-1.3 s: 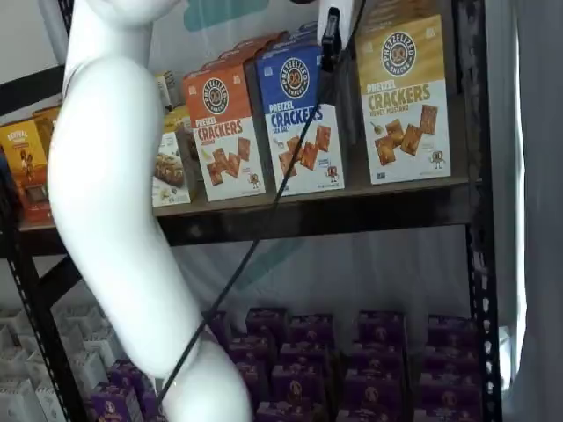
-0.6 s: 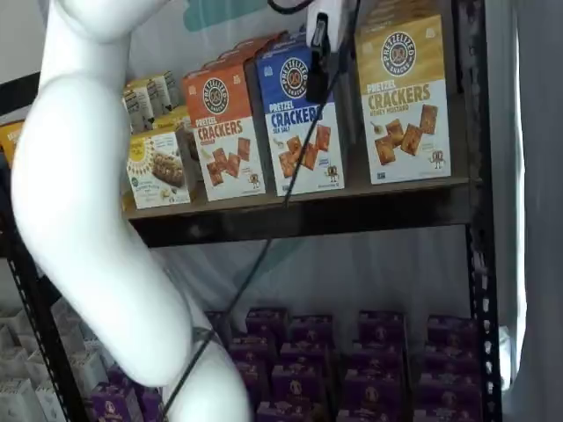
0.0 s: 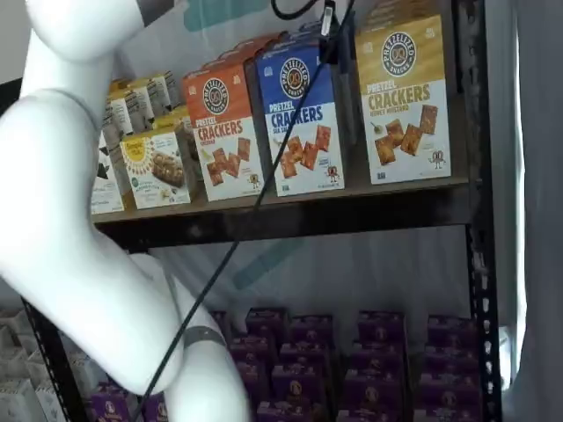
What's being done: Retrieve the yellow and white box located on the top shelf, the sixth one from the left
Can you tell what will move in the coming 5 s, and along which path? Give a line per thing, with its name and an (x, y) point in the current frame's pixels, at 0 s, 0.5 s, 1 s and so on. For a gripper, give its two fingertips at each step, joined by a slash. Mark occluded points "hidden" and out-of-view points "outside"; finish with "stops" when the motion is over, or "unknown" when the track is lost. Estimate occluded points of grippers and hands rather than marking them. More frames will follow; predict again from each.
white gripper with black fingers: (328, 62)/(333, 57) (355, 49)/(360, 46) (364, 51)/(368, 47) (370, 54)/(374, 50) (378, 59)/(381, 54) (383, 63)/(386, 59) (379, 67)/(382, 63) stops

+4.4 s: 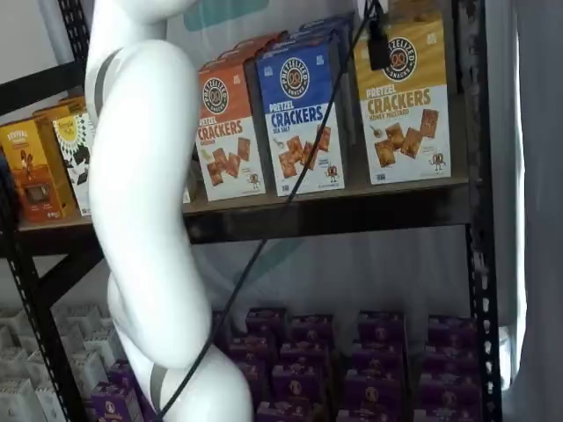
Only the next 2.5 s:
yellow and white pretzel crackers box: (405, 103) (401, 103) (394, 108) (379, 120) (335, 158) (309, 185)
white gripper with black fingers: (380, 68)/(383, 63) (378, 67)/(380, 63) (370, 71)/(373, 66) (353, 80)/(357, 75) (306, 118)/(312, 111) (279, 145)/(286, 137)

